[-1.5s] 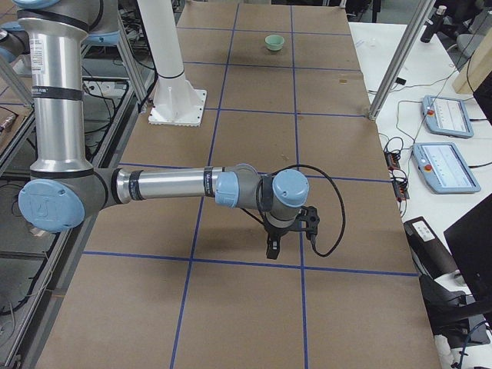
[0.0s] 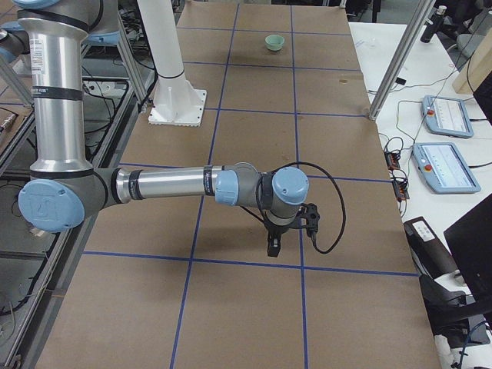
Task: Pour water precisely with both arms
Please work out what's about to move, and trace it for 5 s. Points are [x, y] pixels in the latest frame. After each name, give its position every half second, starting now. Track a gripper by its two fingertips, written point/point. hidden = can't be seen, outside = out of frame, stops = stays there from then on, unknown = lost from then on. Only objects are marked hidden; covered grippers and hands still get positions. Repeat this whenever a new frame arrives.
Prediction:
pale green bowl: [274, 43] [274, 43] [274, 43] [274, 43] [274, 44] [274, 44] [281, 41] [289, 38] [286, 73] [281, 96] [279, 104]
robot's left gripper: outside/[284, 5] [282, 16]/[285, 21] [278, 27]/[280, 33] [275, 34]/[277, 40] [274, 37]/[275, 41] [274, 40]/[274, 40] [277, 34]/[277, 34] [290, 37]/[290, 37] [283, 69]/[283, 69] [276, 94]/[277, 94] [276, 101]/[276, 101]

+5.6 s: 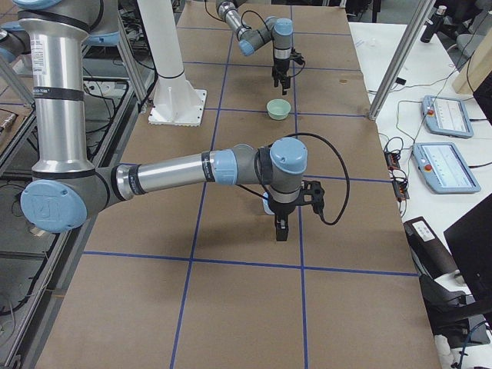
robot's left gripper: [277, 90]/[284, 96] [276, 74]/[283, 82] stops
robot's right gripper: [278, 213]/[279, 239] [283, 187]/[288, 210] [270, 175]/[268, 195] [260, 176]/[255, 194] [258, 178]/[252, 194] [263, 185]/[257, 201] [268, 189]/[262, 204] [270, 193]/[265, 208] [272, 195]/[266, 209] [273, 198]/[267, 212] [275, 200]/[269, 214]

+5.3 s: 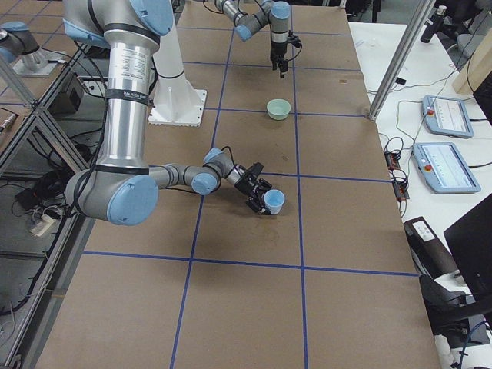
light blue cup: [274, 202] [274, 202] [279, 196] [284, 190] [286, 163] [288, 135] [286, 116] [279, 110] [272, 109] [267, 109] [265, 110]
robot's left gripper: [276, 71]/[283, 78] [275, 71]/[282, 79] [275, 71]/[282, 78] [275, 71]/[282, 78] [275, 70]/[282, 78] [275, 69]/[282, 76] [276, 60]/[282, 68] [280, 54]/[285, 62] stops
robot's right gripper: [277, 200]/[271, 214] [279, 203]/[272, 217] [284, 202]/[278, 213] [289, 192]/[285, 204] [293, 172]/[294, 183] [291, 138]/[298, 147] [280, 118]/[289, 125] [273, 114]/[284, 120] [267, 108]/[277, 114] [262, 109]/[272, 114] [260, 109]/[270, 115]

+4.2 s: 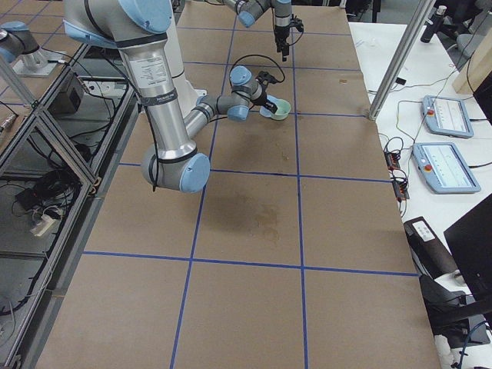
light blue cup: [268, 108] [266, 109] [264, 110] [265, 108] [266, 106] [266, 105] [266, 105] [266, 105] [268, 105] [275, 105] [282, 106]
robot's right gripper: [265, 107]/[275, 113] [261, 109]/[271, 115] [259, 110]/[269, 115] [261, 108]/[272, 113] [263, 105]/[273, 110] [263, 106]/[273, 111] [263, 106]/[273, 111] [262, 107]/[273, 111] [262, 106]/[273, 110] [266, 101]/[277, 105] [273, 103]/[284, 108]

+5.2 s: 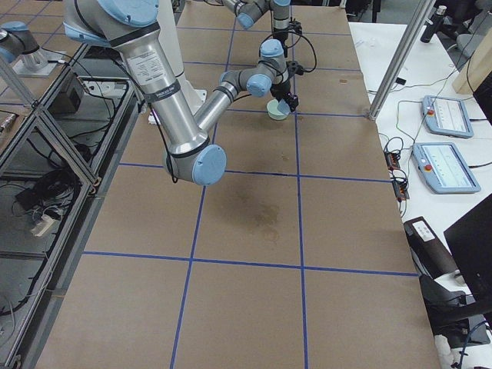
light blue cup: [284, 106] [308, 135] [329, 163] [319, 189] [308, 216] [295, 221] [282, 212] [272, 207] [265, 204] [263, 208] [261, 211]
robot's left gripper: [279, 55]/[283, 64] [276, 65]/[279, 72] [276, 71]/[279, 78] stops
robot's right gripper: [281, 106]/[292, 112] [309, 125]/[318, 133] [326, 164]/[333, 175] [329, 199]/[333, 213] [316, 224]/[315, 241] [299, 218]/[297, 234] [285, 208]/[284, 223] [276, 201]/[275, 215] [272, 203]/[270, 217] [267, 209]/[266, 224] [265, 211]/[264, 225]

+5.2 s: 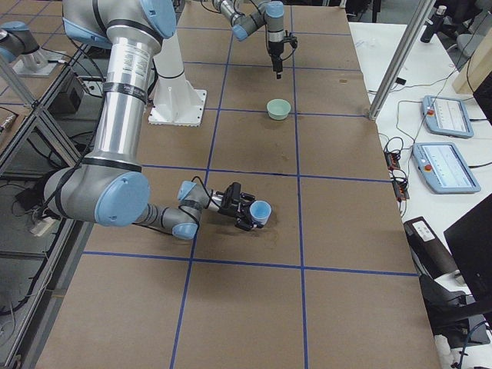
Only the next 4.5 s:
robot's left gripper: [276, 72]/[279, 79] [276, 72]/[279, 79] [276, 72]/[279, 79] [276, 72]/[279, 79] [275, 72]/[279, 79] [273, 78]/[276, 85] [273, 90]/[277, 97] [275, 97]/[279, 104] [276, 101]/[278, 105] [277, 103]/[278, 104]
robot's right gripper: [265, 210]/[264, 226] [262, 211]/[261, 230] [262, 206]/[261, 225] [260, 206]/[259, 225] [259, 198]/[259, 216] [264, 198]/[266, 217] [271, 201]/[274, 221] [277, 201]/[282, 222] [282, 203]/[287, 225] [284, 204]/[290, 228]

